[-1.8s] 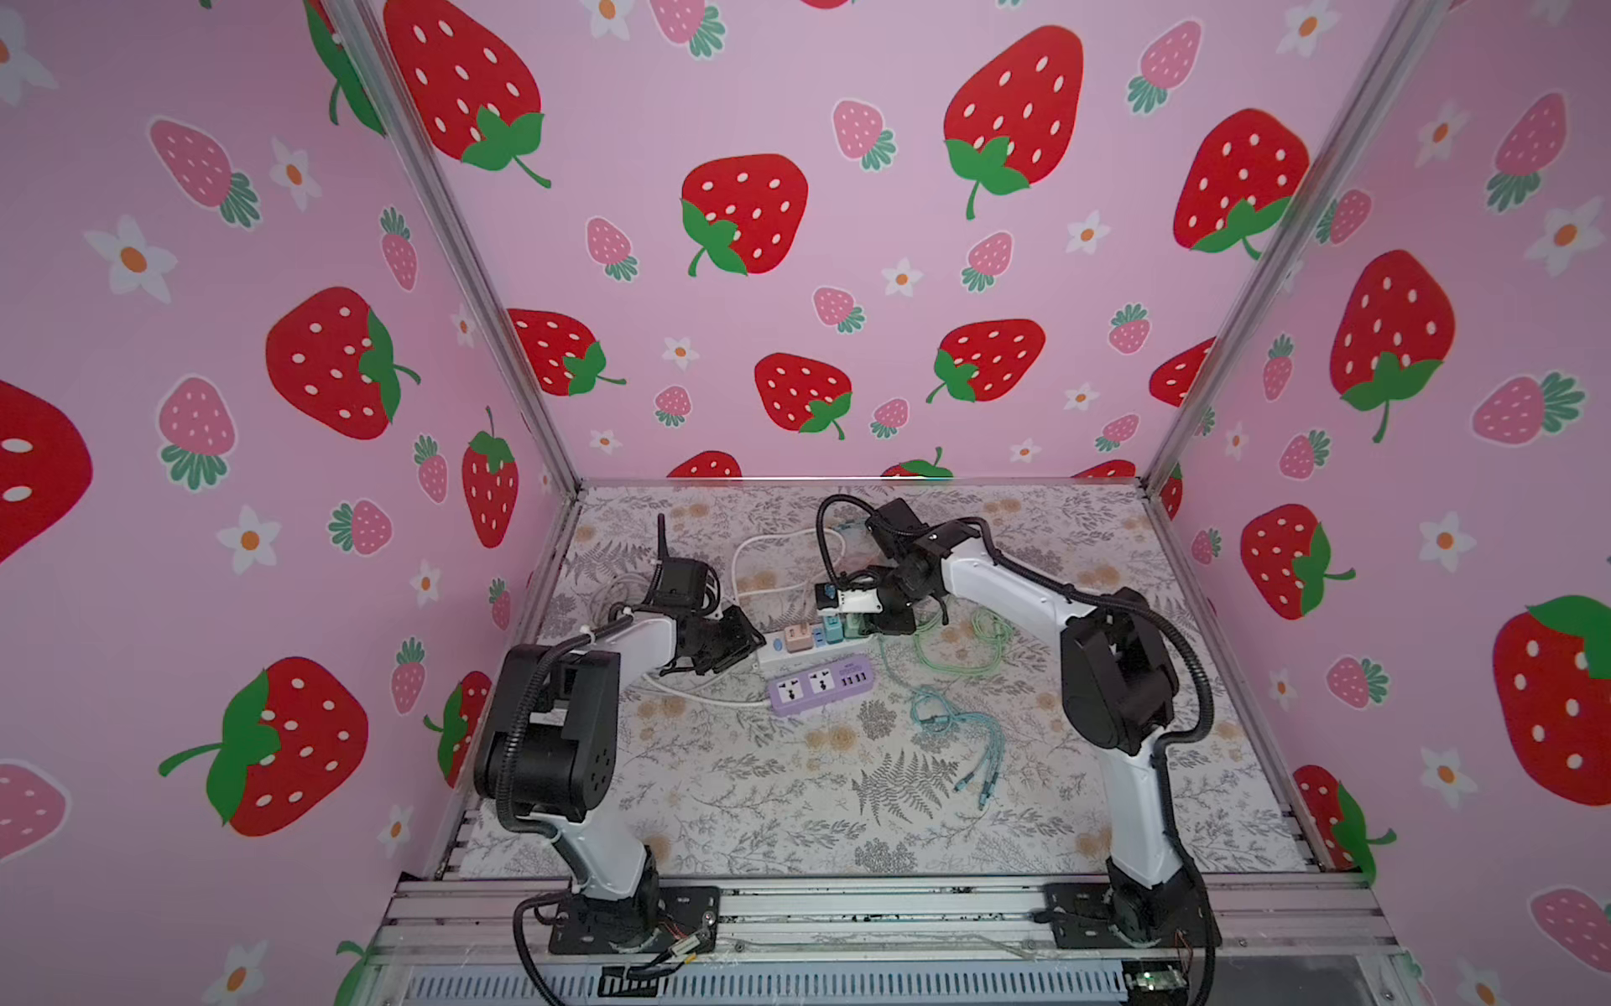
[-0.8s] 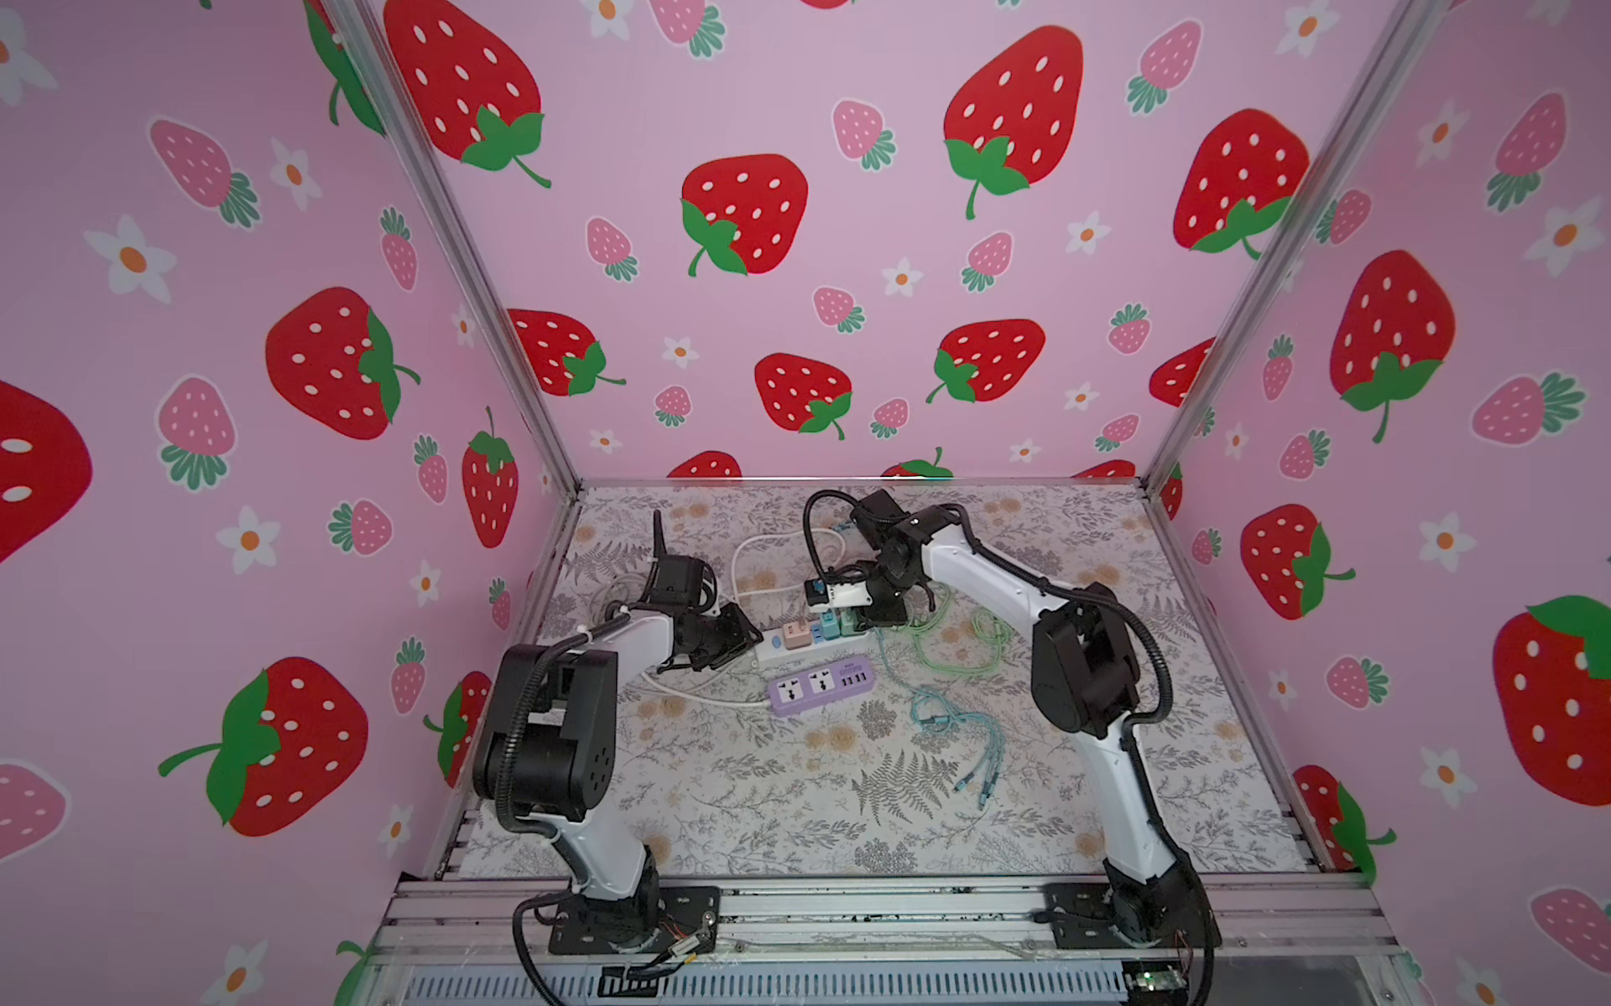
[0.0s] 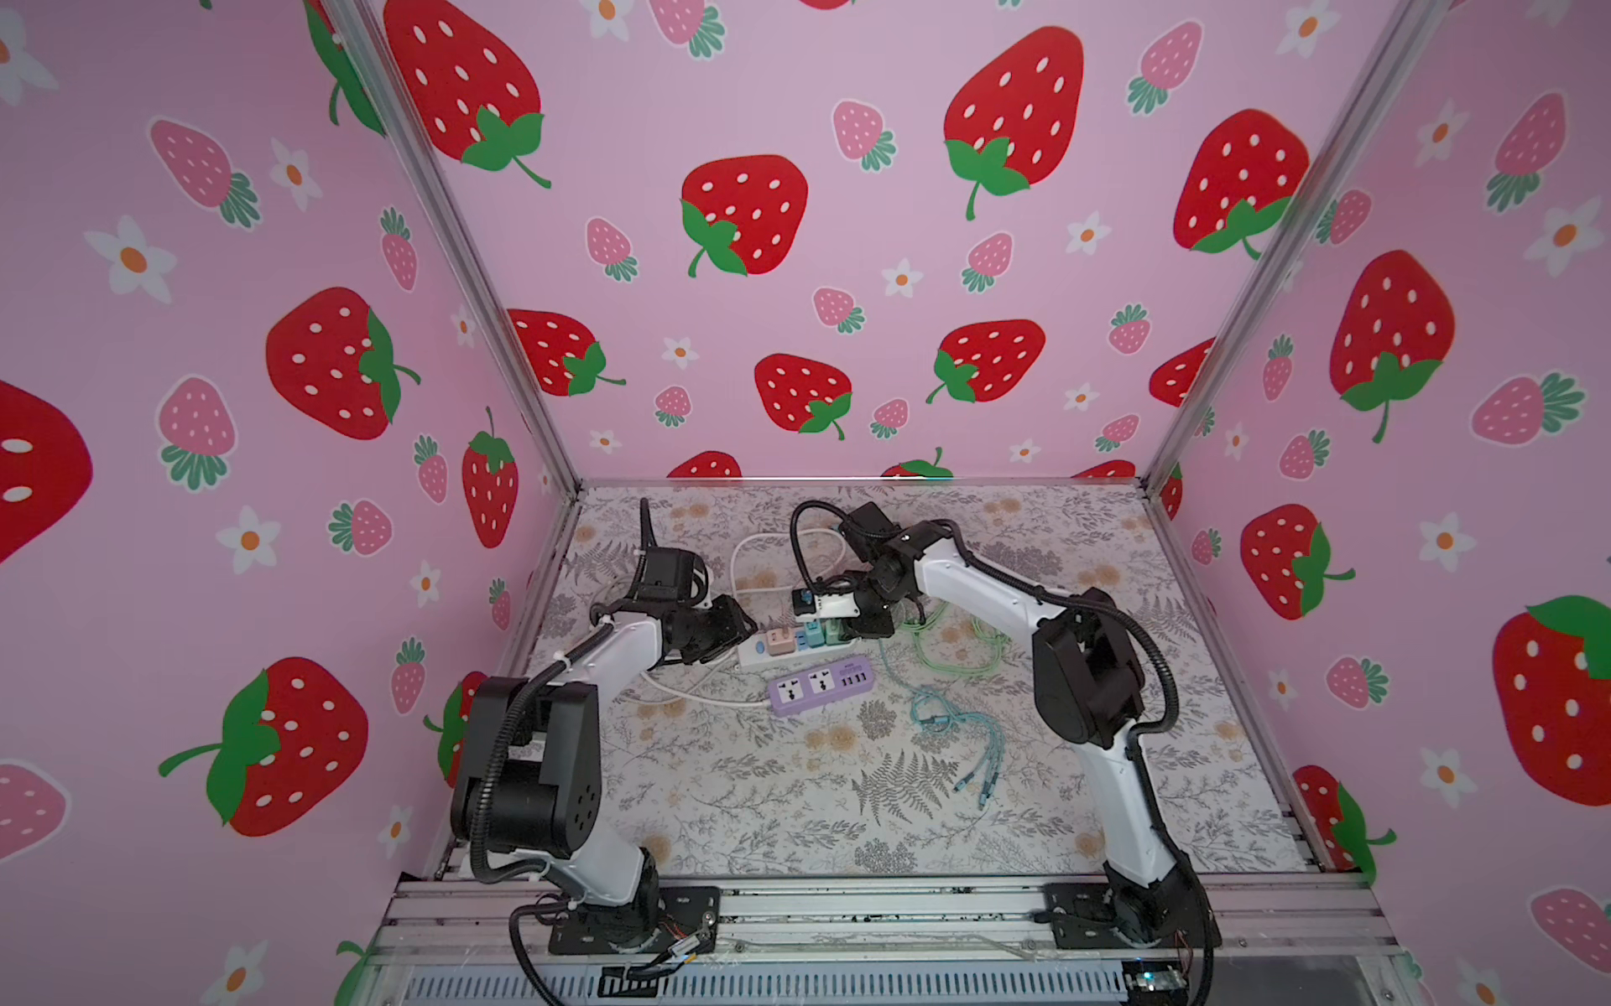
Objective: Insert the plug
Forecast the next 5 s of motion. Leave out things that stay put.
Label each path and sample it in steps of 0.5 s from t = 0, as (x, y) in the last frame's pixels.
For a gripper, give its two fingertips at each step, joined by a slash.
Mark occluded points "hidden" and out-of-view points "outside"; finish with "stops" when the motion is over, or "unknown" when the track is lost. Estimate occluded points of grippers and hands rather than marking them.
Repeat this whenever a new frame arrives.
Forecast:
right gripper: (838, 636)/(838, 619) (833, 649)/(833, 631) (843, 666)/(843, 646) (856, 679)/(856, 657) (858, 704)/(861, 666) (862, 702)/(855, 656) (903, 642)/(912, 604) (980, 604)/(965, 575) (1018, 604)/(1003, 572) (1037, 609)/(1024, 578) (1030, 620)/(1014, 594)

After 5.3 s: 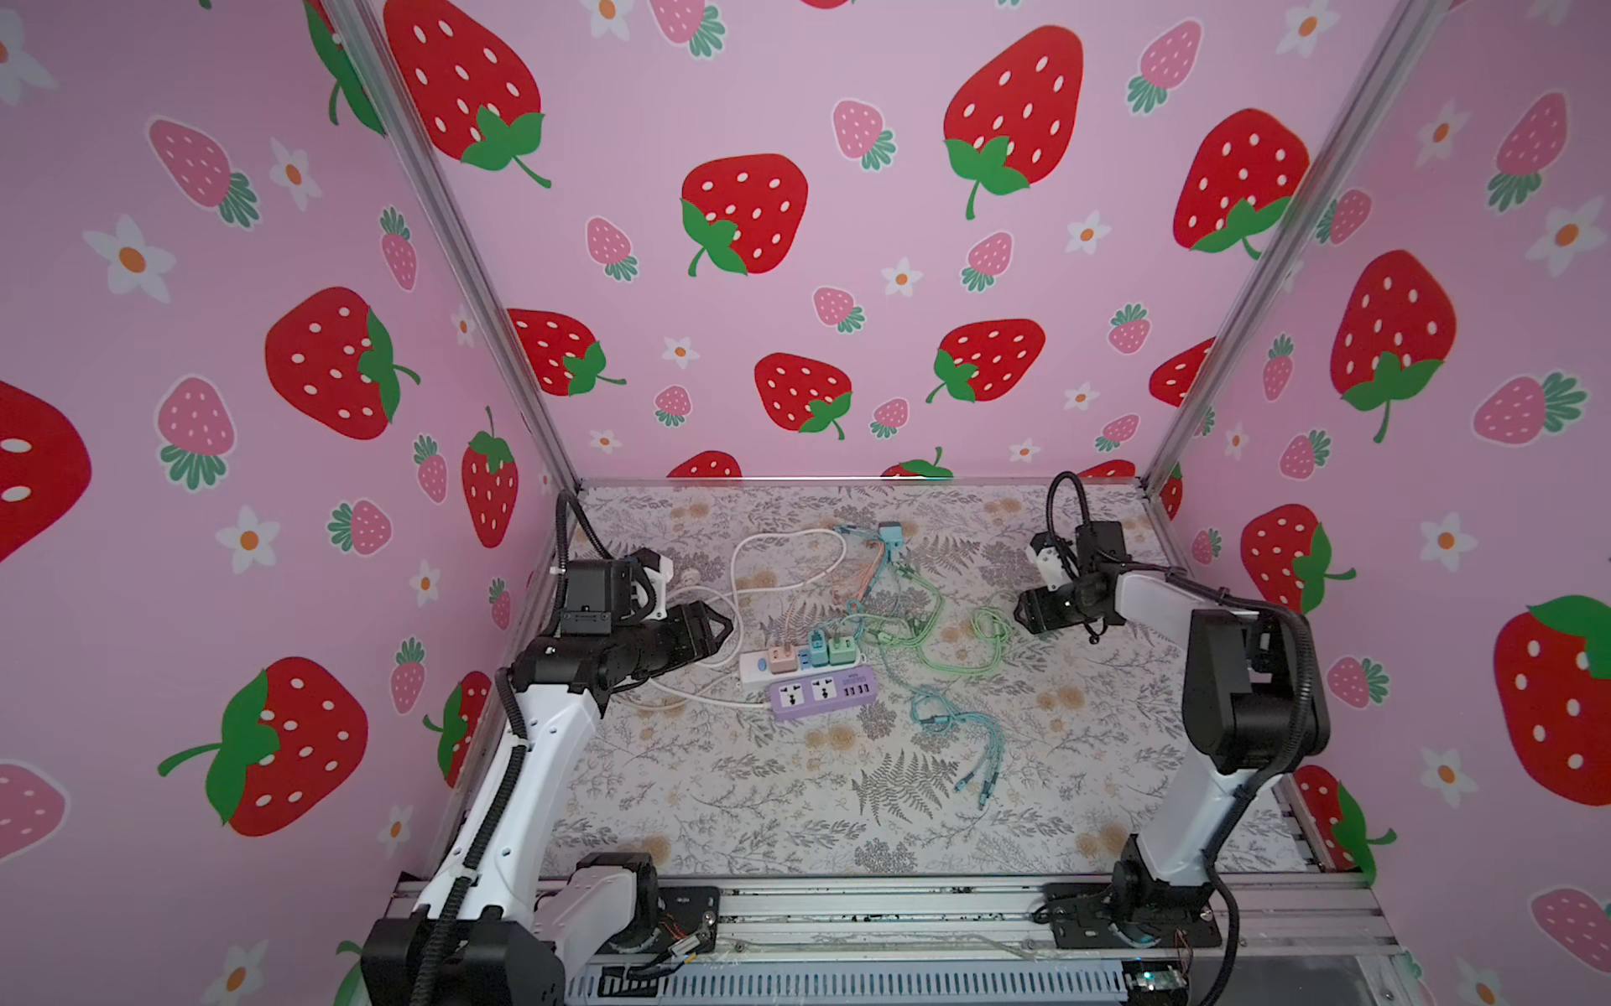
light green plug: (1045, 621) (1040, 624) (1034, 626) (1021, 615) (1005, 592) (983, 608) (971, 616) (969, 616) (969, 616) (967, 614) (956, 597)
left gripper: (725, 631)/(733, 619) (730, 631)/(735, 619) (733, 632)/(740, 622) (780, 648)/(785, 633) (850, 667)/(858, 652) (918, 670)/(925, 655) (964, 662)/(972, 649) (973, 646)/(981, 629) (976, 639)/(980, 622) (972, 634)/(973, 619) (961, 620)/(959, 605)
right gripper: (1032, 634)/(1014, 611) (1032, 639)/(1014, 616) (1034, 638)/(1016, 618) (1023, 627)/(1006, 609) (1008, 602)/(991, 582) (988, 614)/(973, 593) stops

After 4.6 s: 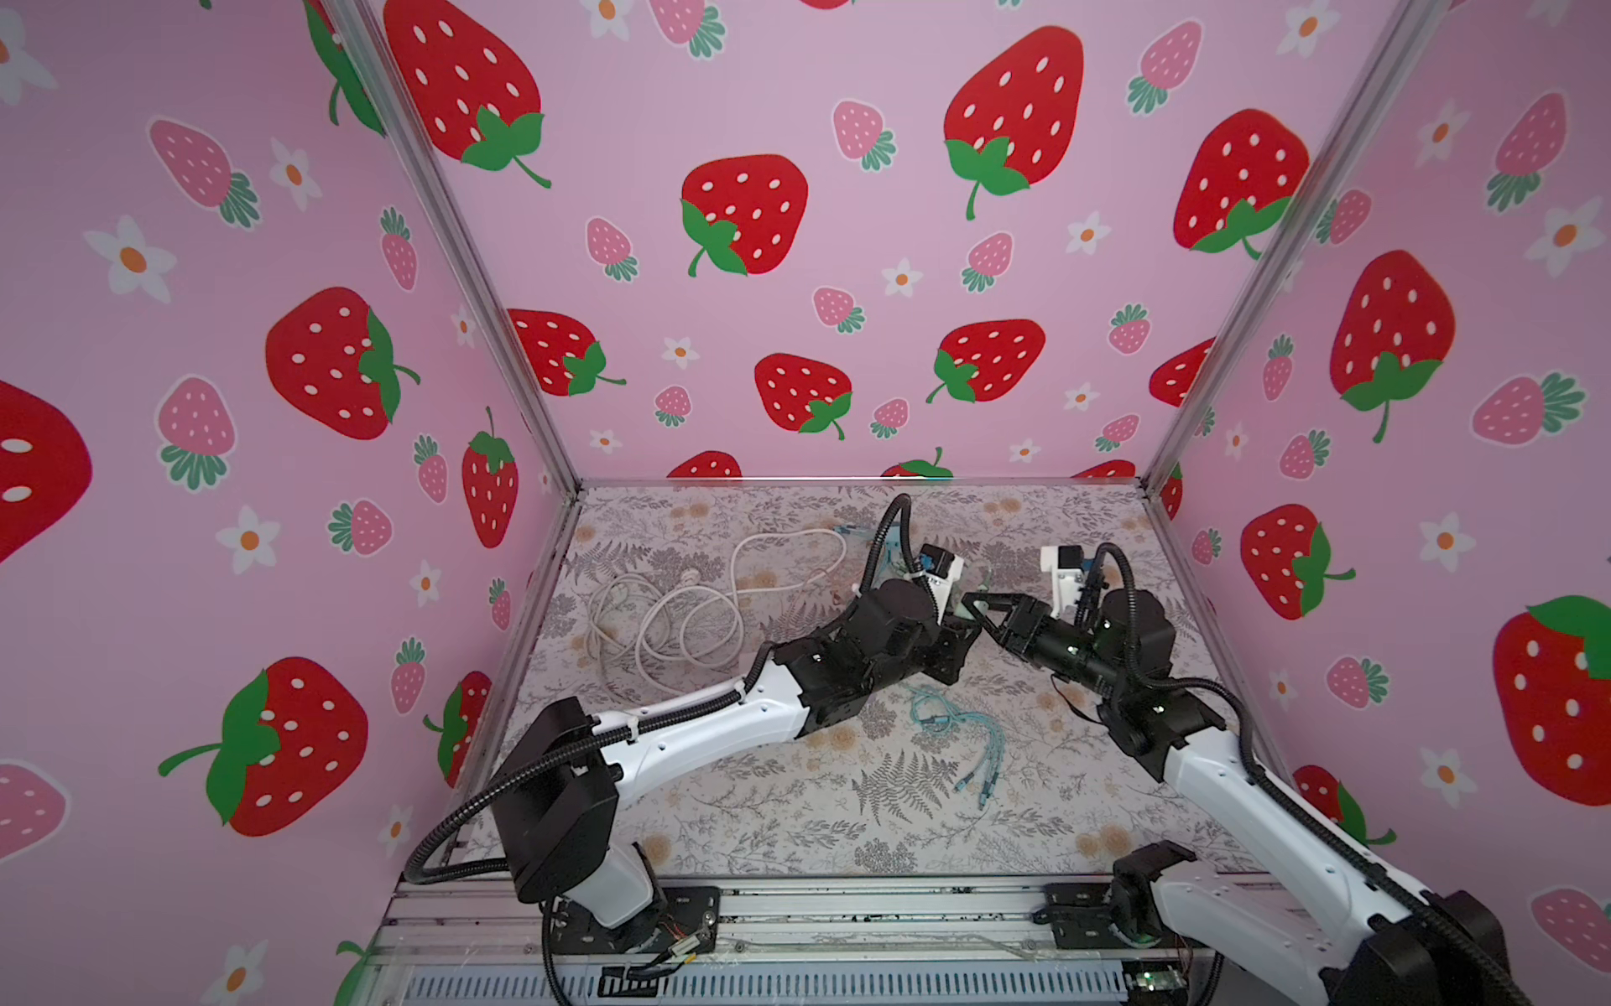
light green plug: (967, 614) (954, 594) (958, 594) (969, 599) (974, 601) (979, 604) (977, 611) (987, 566) (979, 593) (941, 666) (862, 724)
left gripper: (972, 634)/(972, 619) (959, 618)/(957, 603) (962, 617)/(959, 602) (972, 621)/(968, 607) (977, 621)/(973, 608) (982, 626)/(977, 611) (959, 619)/(959, 606) (858, 636)/(863, 621) (785, 685)/(790, 666) (753, 714)/(758, 697) (752, 721)/(757, 703)
right gripper: (979, 621)/(964, 599) (988, 621)/(975, 595) (987, 615)/(982, 589) (984, 609)/(986, 587) (984, 609)/(990, 590) (984, 609)/(992, 594) (982, 614)/(989, 599) (992, 568)/(1002, 553) (983, 595)/(995, 580) (941, 669)/(957, 654) (857, 727)/(875, 712)

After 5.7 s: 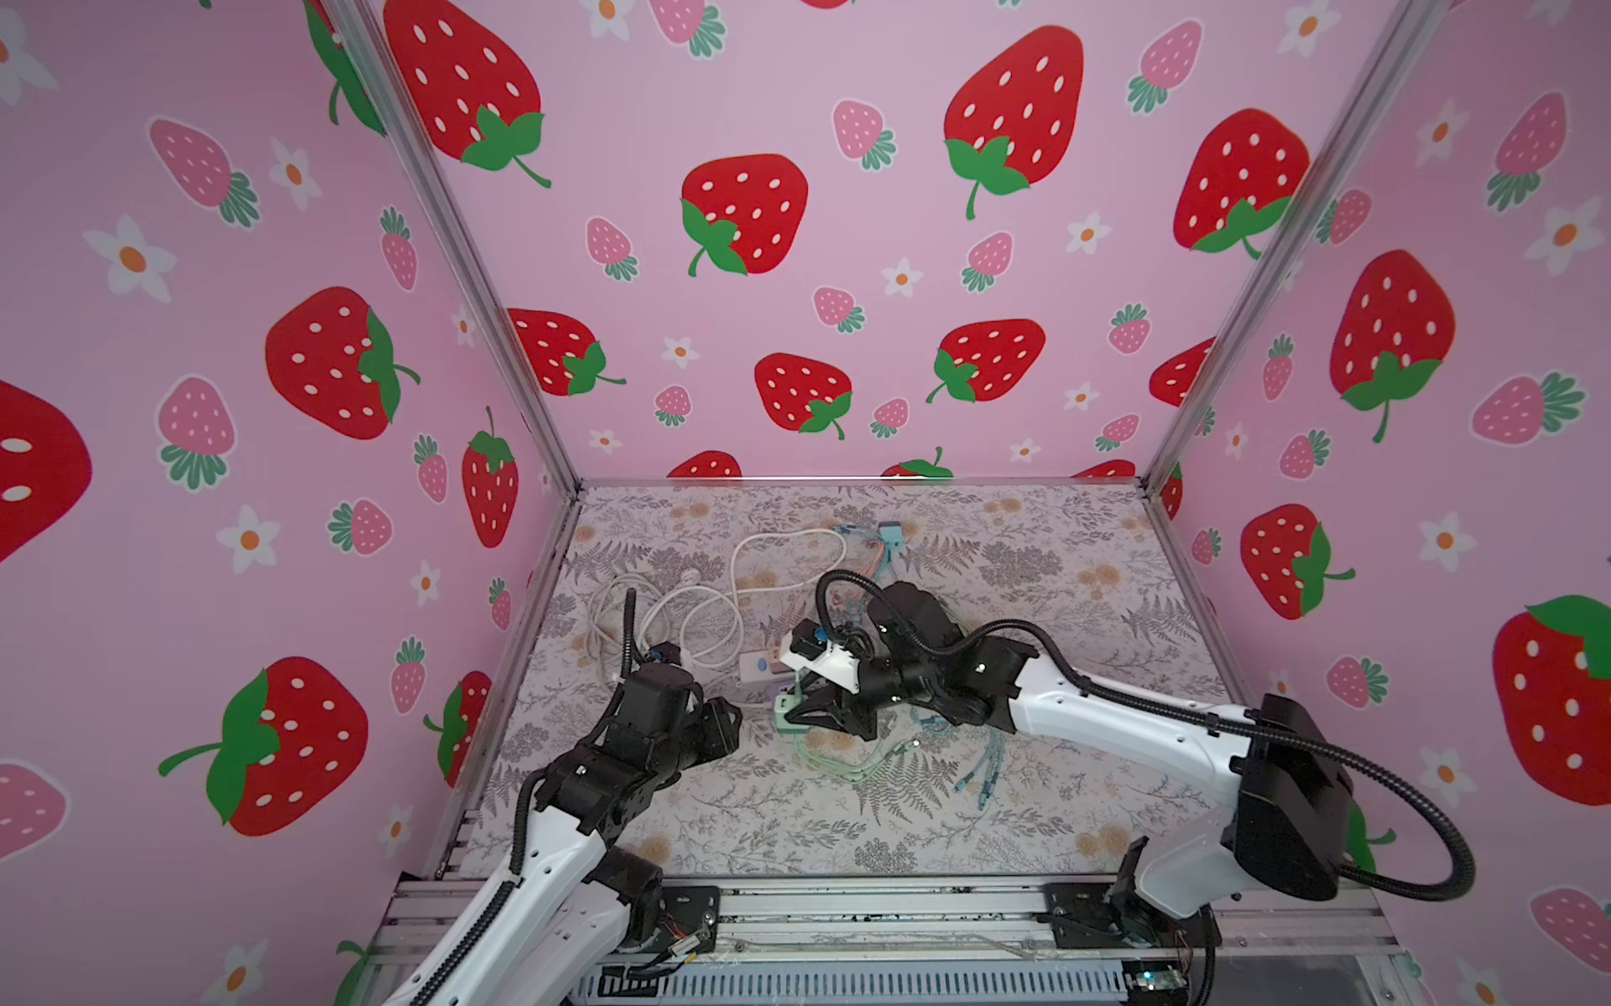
light green plug: (790, 712) (764, 704) (784, 701) (790, 675) stops
left gripper: (738, 732)/(740, 712) (712, 732)/(713, 709) (716, 730)/(720, 708) (736, 724)/(743, 704) (754, 723)/(762, 704) (780, 728)/(789, 711) (785, 723)/(787, 705) (784, 719)/(778, 699) stops
right gripper: (785, 717)/(803, 702) (758, 712)/(772, 694) (779, 710)/(790, 691) (785, 683)/(797, 665) (782, 679)/(795, 661) (779, 678)/(792, 661) (776, 676)/(790, 660) (778, 682)/(790, 664) stops

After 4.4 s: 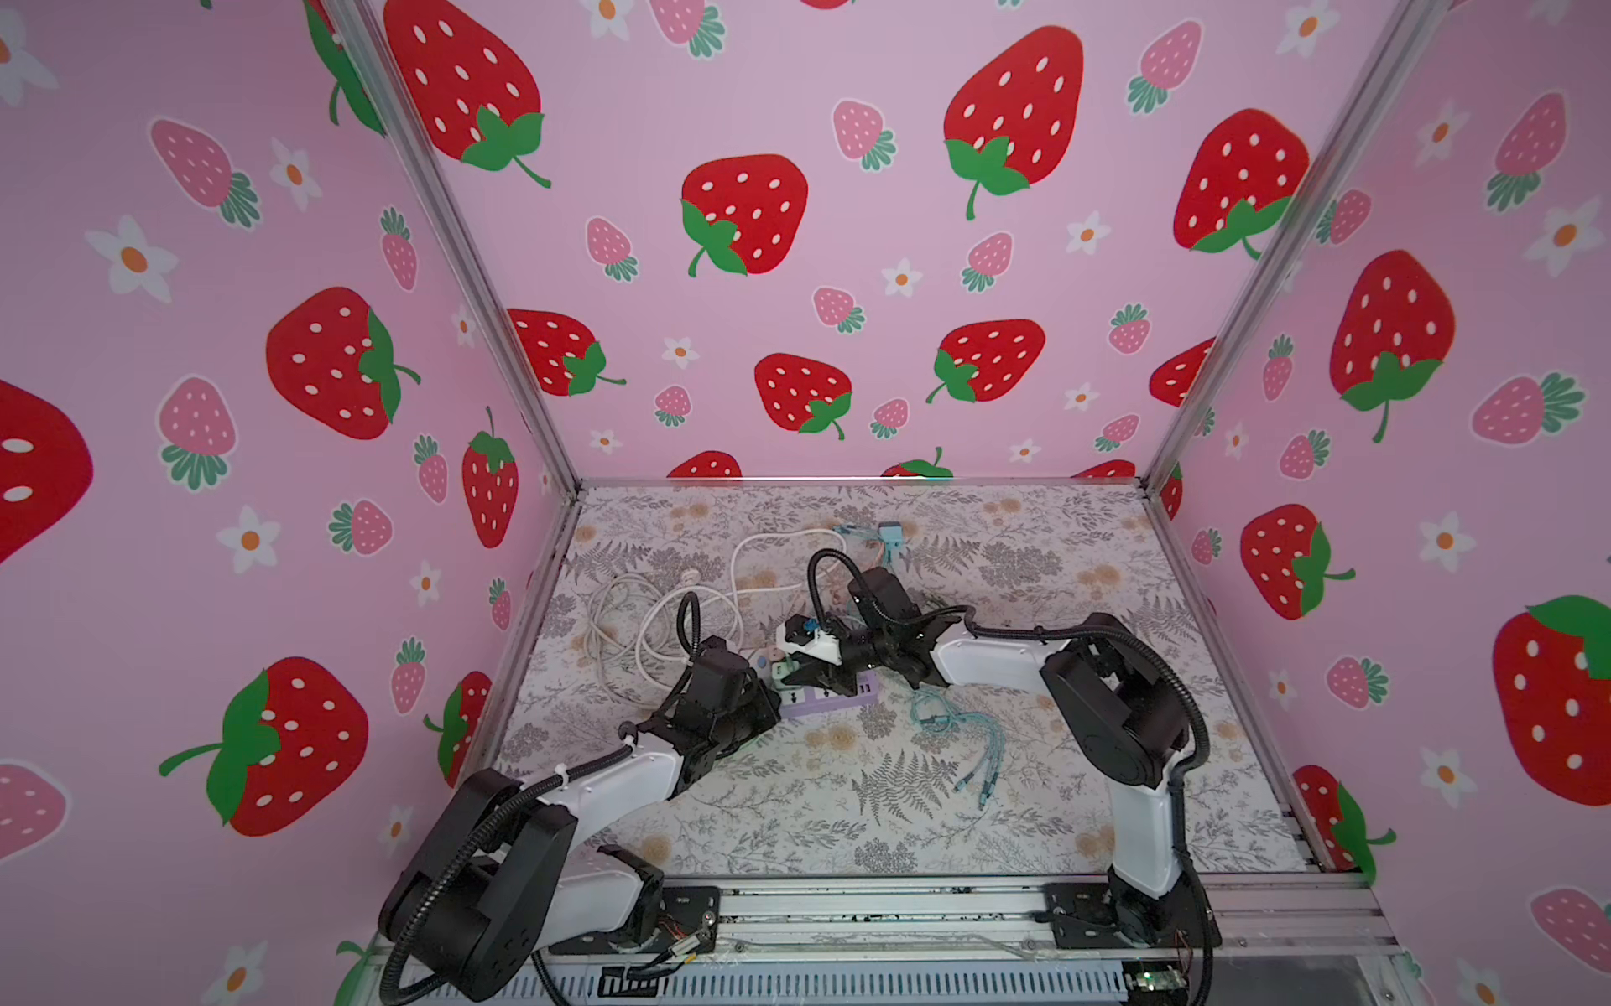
left gripper: (778, 714)/(778, 694) (778, 712)/(778, 692) (774, 714)/(775, 695) (761, 722)/(767, 704) (756, 721)/(763, 703) (750, 714)/(757, 696) (748, 699)/(756, 679) stops
right gripper: (780, 682)/(793, 664) (787, 684)/(797, 666) (787, 685)/(797, 666) (785, 687)/(795, 666) (789, 691)/(795, 666) (799, 696)/(805, 664) (812, 682)/(822, 645) (846, 621)/(867, 600) (885, 578)/(886, 550) (903, 555)/(894, 523) (896, 553)/(889, 523)

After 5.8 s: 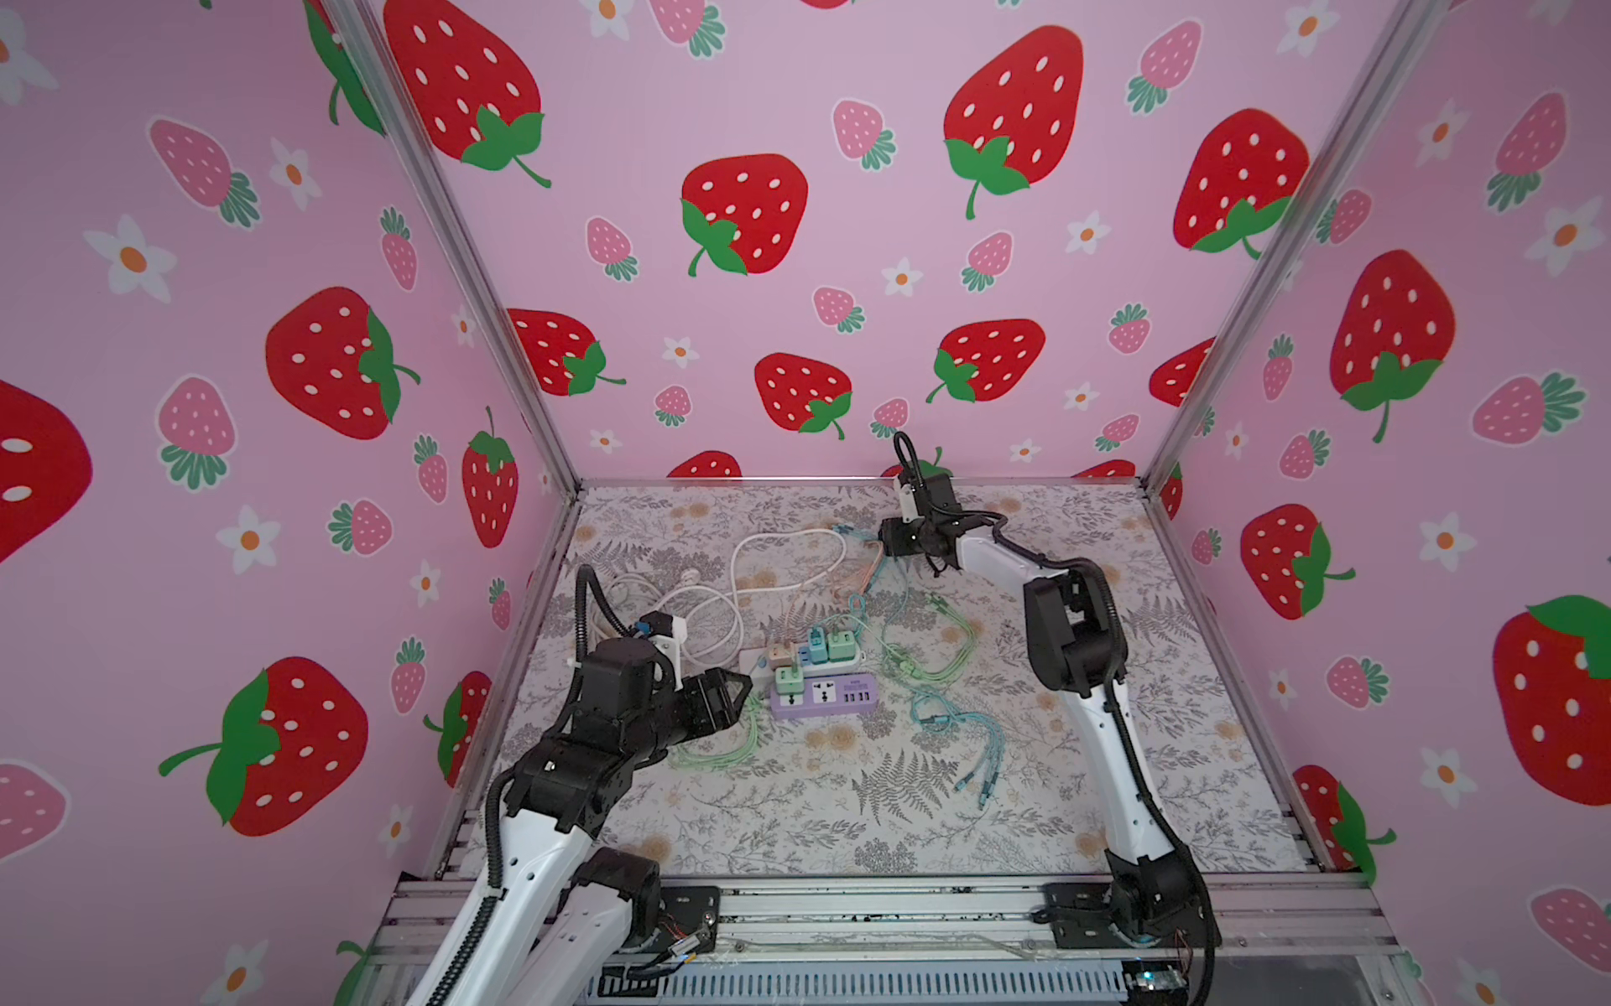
blue plug: (889, 533) (899, 521) (911, 500) (940, 441) (962, 409) (985, 399) (1014, 391) (1038, 381) (1023, 428) (937, 570) (896, 631)
left gripper: (745, 694)/(753, 677) (746, 694)/(754, 677) (748, 694)/(755, 677) (750, 694)/(758, 677) (752, 694)/(760, 677) (794, 685)/(802, 669) (840, 677)/(848, 661) (841, 677)/(848, 661) (836, 675)/(843, 660) (844, 671)/(850, 658) (851, 669)/(856, 656)
right gripper: (886, 551)/(881, 523) (901, 539)/(892, 515) (916, 518)/(904, 498) (935, 460)/(936, 439) (947, 423)/(970, 413) (967, 411)/(997, 405) (994, 404)/(1027, 398) (1015, 397)/(1053, 385) (1002, 446)/(1040, 425) (925, 589)/(950, 563) (886, 651)/(906, 624)

